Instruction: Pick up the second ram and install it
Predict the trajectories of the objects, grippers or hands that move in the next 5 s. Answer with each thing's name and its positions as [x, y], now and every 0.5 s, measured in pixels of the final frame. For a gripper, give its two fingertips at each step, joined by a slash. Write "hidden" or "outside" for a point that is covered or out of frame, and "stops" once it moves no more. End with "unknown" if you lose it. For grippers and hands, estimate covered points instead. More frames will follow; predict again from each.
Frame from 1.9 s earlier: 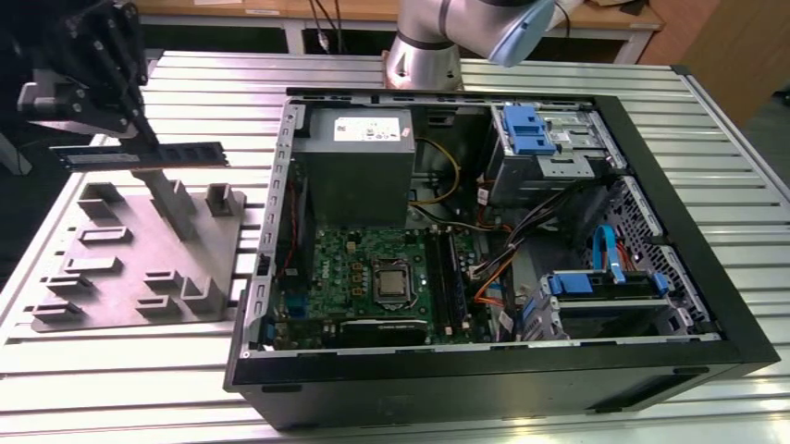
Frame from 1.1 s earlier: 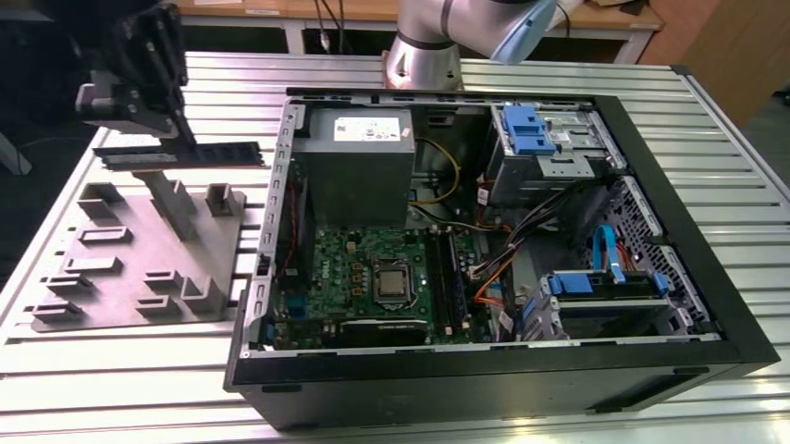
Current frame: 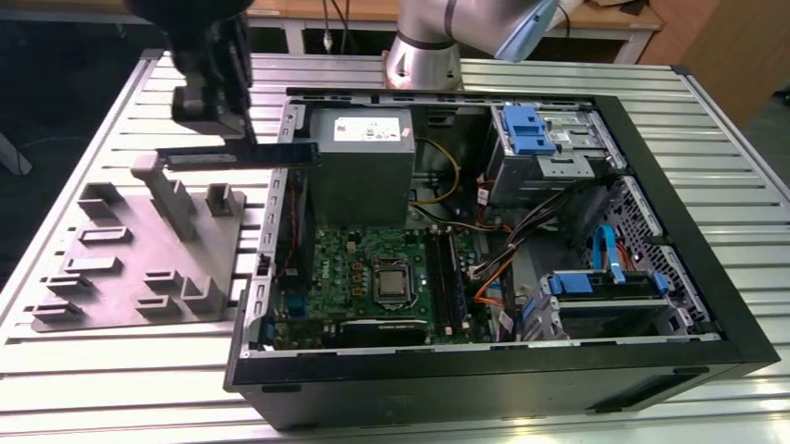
RAM stick: [238, 157] [266, 157] [289, 157] [310, 158] [319, 159] [328, 160] [338, 162] [348, 165] [359, 168] [369, 170] [384, 174]
gripper: [250, 165]/[250, 166] [277, 164]/[276, 166] [302, 164]/[302, 165] [318, 164]/[318, 166] [326, 165]/[326, 167] [336, 166]/[336, 167] [345, 168]/[345, 169] [355, 170]/[355, 171] [366, 173]/[366, 174] [378, 176]/[378, 177] [395, 179]/[395, 180]

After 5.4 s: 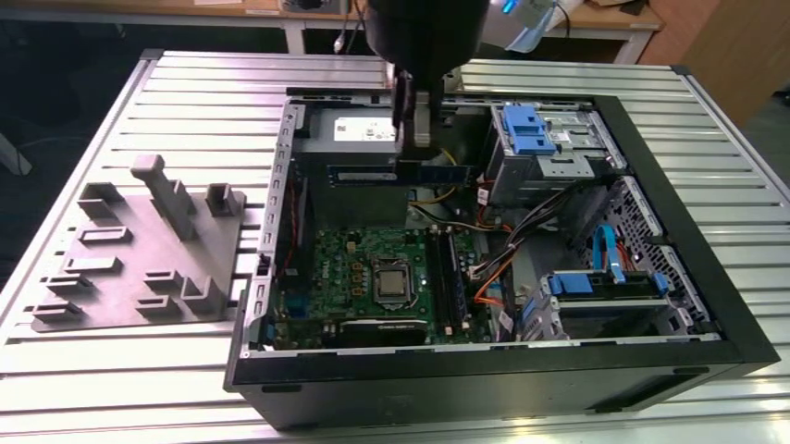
RAM stick: [400, 176] [405, 176] [407, 177] [407, 179] [407, 181] [408, 183] [409, 185] [409, 188] [410, 190] stops
gripper: [408, 180]/[408, 182] [413, 181]/[413, 182] [413, 181]/[413, 182] [413, 183]/[413, 185] [413, 186]/[413, 187] [414, 189]/[413, 190] [414, 191]/[414, 192] [414, 192]/[414, 193] [415, 195]/[414, 196] stops

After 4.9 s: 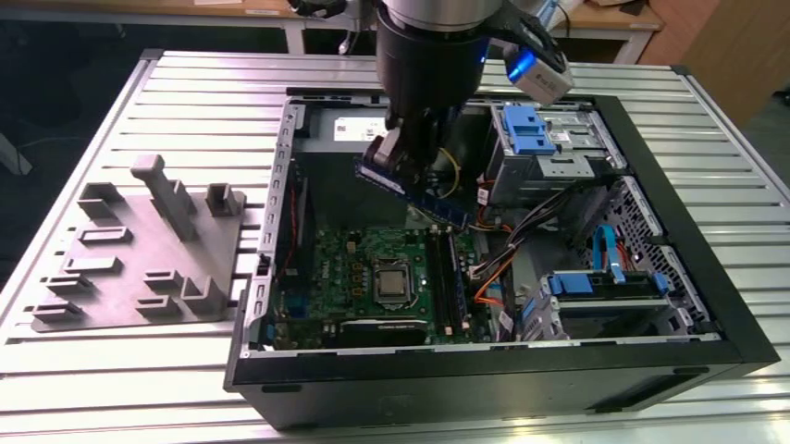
RAM stick: [411, 195] [412, 198] [412, 200] [413, 203] [414, 206] [415, 209] [416, 212] [417, 214] stops
gripper: [415, 199]/[415, 200] [416, 201]/[415, 201] [416, 202]/[415, 203] [417, 204]/[416, 205] [417, 206]/[416, 206] [418, 208]/[416, 208] [418, 209]/[417, 210] stops

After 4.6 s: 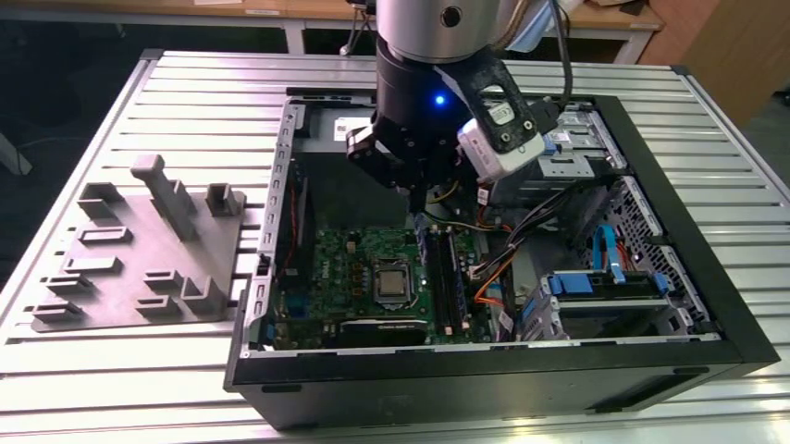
RAM stick: [418, 218] [418, 220] [421, 221] [426, 224] [431, 228] [432, 232] [433, 235] [434, 239] [436, 242] [436, 239] [437, 234]
gripper: [419, 214]/[417, 214] [419, 214]/[418, 215] [420, 215]/[419, 215] [429, 216]/[428, 216] [431, 220]/[430, 220] [431, 224]/[430, 224] [432, 228]/[430, 228] [435, 229]/[434, 230] [435, 230]/[434, 230] [436, 227]/[435, 228] [437, 222]/[436, 222]

